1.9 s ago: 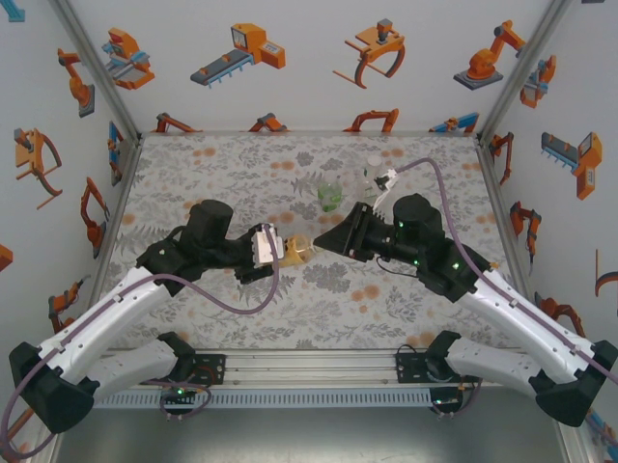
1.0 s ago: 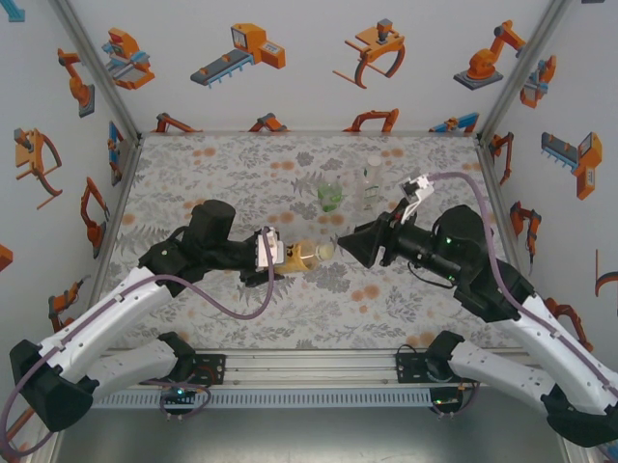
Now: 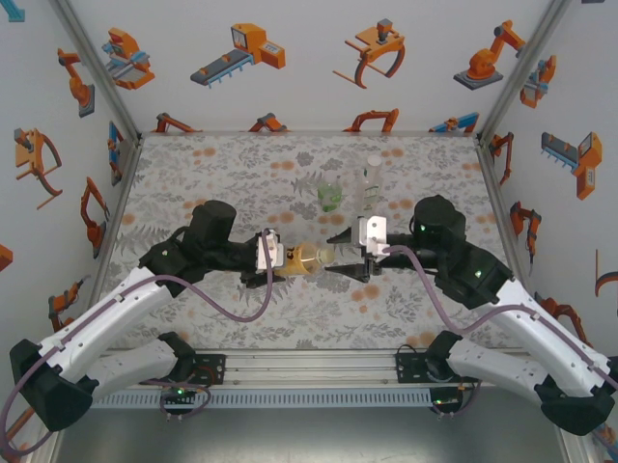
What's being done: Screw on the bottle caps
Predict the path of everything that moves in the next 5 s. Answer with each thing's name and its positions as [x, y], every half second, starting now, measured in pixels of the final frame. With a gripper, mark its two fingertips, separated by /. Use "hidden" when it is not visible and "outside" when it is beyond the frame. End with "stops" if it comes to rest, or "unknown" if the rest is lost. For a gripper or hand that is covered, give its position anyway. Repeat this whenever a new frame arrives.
yellow-labelled bottle: [296, 259] [296, 260] [296, 260] [294, 253] [291, 243] [293, 247] [297, 260] [298, 265] [298, 266] [298, 265] [294, 259]
pale yellow bottle cap: [327, 256] [328, 256] [328, 255] [324, 246] [320, 232] [322, 237] [328, 254] [328, 261] [328, 262] [328, 261] [323, 251]
robot's left gripper: [292, 253]/[292, 276] [293, 254]/[293, 277] [293, 254]/[293, 277] [288, 247]/[290, 270] [281, 235]/[286, 256] [287, 239]/[291, 260] [295, 254]/[294, 276] [296, 258]/[294, 280] [296, 259]/[294, 281] [296, 259]/[294, 282] [290, 251]/[291, 273]
robot's right gripper: [323, 264]/[324, 240] [324, 263]/[324, 243] [324, 261]/[324, 245] [322, 238]/[327, 227] [327, 210]/[333, 212] [327, 209]/[340, 210] [328, 252]/[335, 225] [323, 267]/[323, 241] [324, 273]/[323, 249] [323, 268]/[323, 252] [319, 241]/[324, 231]

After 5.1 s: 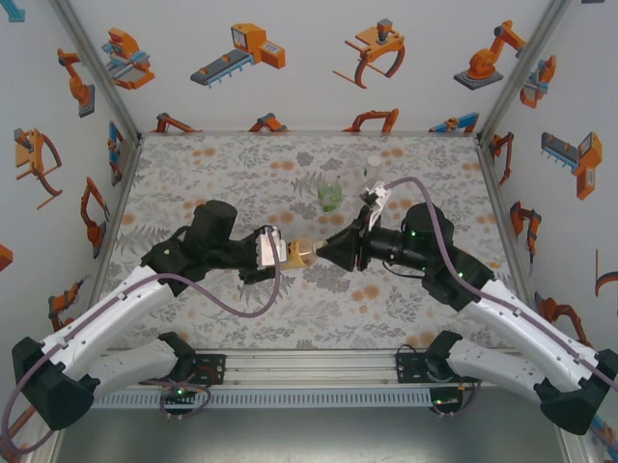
yellow-labelled bottle: [293, 256] [290, 249] [291, 249] [296, 258] [297, 263] [297, 262] [296, 261] [292, 250] [286, 237] [286, 236] [289, 242]
pale yellow bottle cap: [321, 248] [316, 239] [317, 240] [325, 252] [326, 257] [326, 257] [325, 255] [319, 243] [310, 227] [310, 225] [314, 232]
robot's left gripper: [288, 248]/[290, 270] [278, 239]/[283, 259] [288, 241]/[291, 262] [294, 253]/[294, 275] [294, 256]/[294, 278] [294, 256]/[294, 278] [294, 257]/[293, 279] [286, 244]/[288, 266] [276, 231]/[282, 252] [275, 233]/[281, 253] [289, 241]/[291, 262]
robot's right gripper: [319, 233]/[325, 226] [318, 213]/[324, 216] [326, 214]/[337, 212] [328, 260]/[332, 237] [321, 268]/[320, 243] [321, 264]/[321, 245] [321, 264]/[320, 248] [314, 237]/[319, 225] [316, 204]/[323, 206] [316, 204]/[323, 209] [324, 207]/[338, 204]

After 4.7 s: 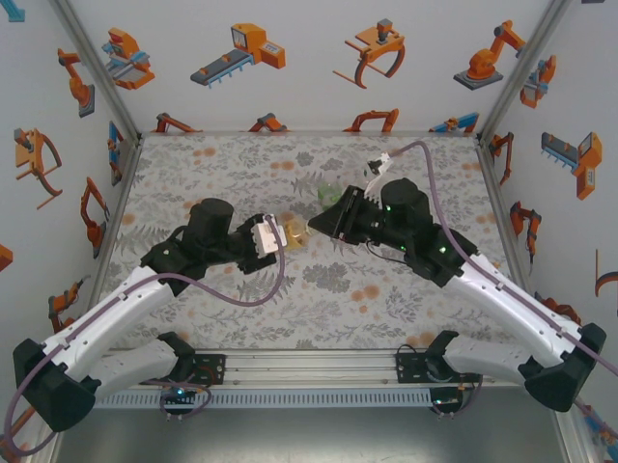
yellow-labelled bottle: [288, 236] [290, 246] [293, 255] [295, 264] [292, 254] [288, 244] [285, 234] [287, 243] [290, 252] [293, 261] [292, 262]
pale yellow bottle cap: [312, 226] [316, 237] [320, 248] [324, 259] [319, 248] [313, 236] [308, 224] [312, 234] [315, 244] [319, 254] [319, 255]
robot's left gripper: [280, 233]/[285, 253] [291, 245]/[293, 267] [295, 258]/[294, 279] [295, 259]/[294, 281] [295, 259]/[293, 281] [284, 239]/[288, 260] [276, 233]/[282, 253] [281, 232]/[286, 252] [293, 248]/[293, 270] [294, 255]/[293, 277] [294, 257]/[293, 278]
robot's right gripper: [318, 204]/[327, 207] [329, 215]/[342, 203] [318, 260]/[321, 232] [319, 268]/[318, 247] [316, 261]/[317, 245] [314, 218]/[320, 212] [316, 204]/[322, 208] [314, 201]/[323, 204] [328, 227]/[338, 207] [318, 266]/[318, 240] [316, 264]/[315, 244]

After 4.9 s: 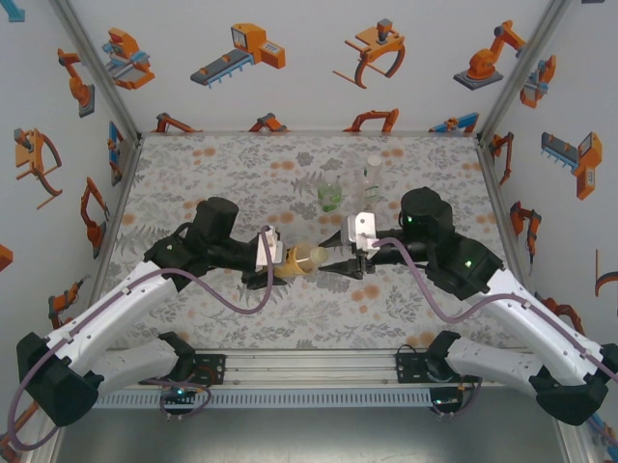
yellow-labelled bottle: [293, 262] [292, 260] [291, 255] [290, 245] [290, 243] [292, 245] [293, 256] [293, 262] [292, 262] [292, 262] [289, 247]
pale yellow bottle cap: [319, 256] [319, 253] [317, 247] [315, 236] [314, 233] [317, 236] [318, 248] [318, 254] [318, 255] [318, 254] [314, 237]
robot's left gripper: [294, 257]/[293, 278] [294, 258]/[293, 279] [291, 251]/[291, 272] [286, 241]/[289, 261] [285, 239]/[288, 259] [288, 240]/[291, 261] [295, 253]/[294, 275] [295, 258]/[293, 280] [295, 258]/[293, 280] [295, 259]/[293, 280] [287, 242]/[289, 263]
robot's right gripper: [316, 265]/[315, 244] [315, 262]/[315, 245] [311, 244]/[315, 230] [319, 215]/[327, 215] [320, 212]/[328, 216] [324, 211]/[340, 208] [323, 254]/[328, 226] [315, 265]/[314, 239] [313, 264]/[313, 243] [313, 257]/[313, 242] [313, 224]/[319, 214]

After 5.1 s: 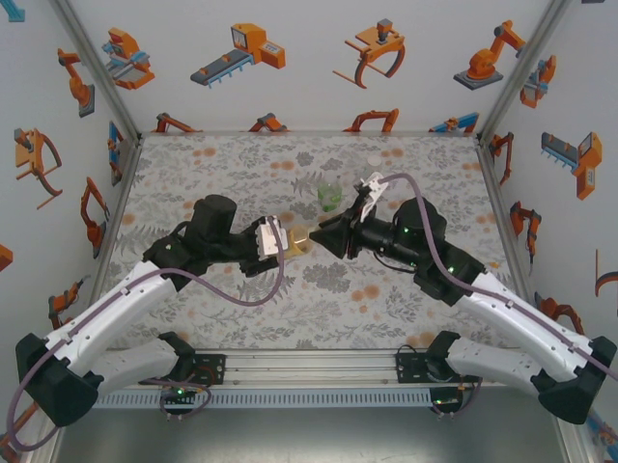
yellow-labelled bottle: [289, 245] [288, 238] [289, 238] [292, 250] [292, 258] [292, 258] [292, 257] [290, 247] [289, 238] stops
pale yellow bottle cap: [314, 234] [311, 228] [312, 229] [316, 241] [317, 250] [317, 249] [318, 248] [315, 237] [313, 228] stops
robot's left gripper: [286, 238]/[289, 259] [277, 230]/[283, 250] [282, 233]/[287, 254] [292, 244]/[293, 266] [295, 256]/[294, 278] [296, 258]/[294, 280] [295, 258]/[293, 280] [287, 238]/[290, 259] [280, 233]/[285, 253] stops
robot's right gripper: [314, 217]/[321, 209] [319, 198]/[326, 202] [324, 197]/[331, 198] [321, 224]/[330, 209] [318, 262]/[320, 237] [314, 261]/[314, 243] [313, 254]/[314, 239] [317, 215]/[326, 210] [321, 205]/[328, 209] [320, 204]/[331, 209] [315, 204]/[327, 208]

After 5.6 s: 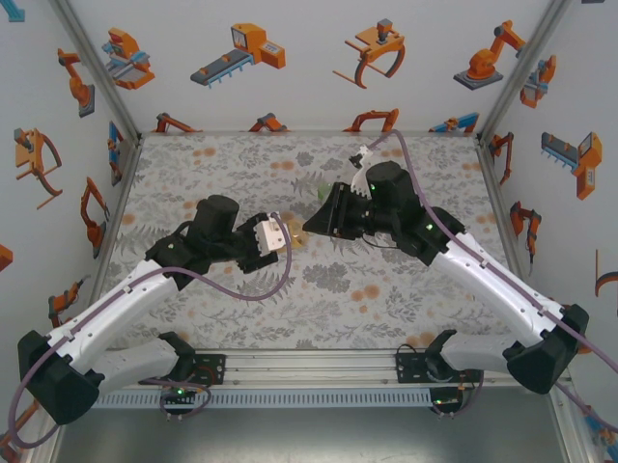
yellow-labelled bottle: [289, 237] [303, 231] [330, 216] [345, 207] stops
pale yellow bottle cap: [311, 226] [324, 217] [342, 197] [349, 185] [347, 183] [345, 184] stops
robot's left gripper: [279, 233]/[284, 253] [276, 221]/[286, 254] [275, 219]/[286, 252] [275, 218]/[286, 252] [275, 218]/[286, 252] [275, 218]/[286, 253] [262, 200]/[283, 235] [224, 194]/[257, 212] [193, 222]/[226, 228] [181, 217]/[214, 219] [182, 217]/[213, 217]
robot's right gripper: [310, 208]/[319, 211] [320, 201]/[331, 204] [333, 181]/[346, 178] [340, 172]/[352, 169] [339, 173]/[351, 170] [337, 162]/[354, 159] [372, 162]/[406, 156] [413, 209]/[450, 209] [414, 222]/[448, 225] [420, 219]/[453, 224] [424, 214]/[457, 221]

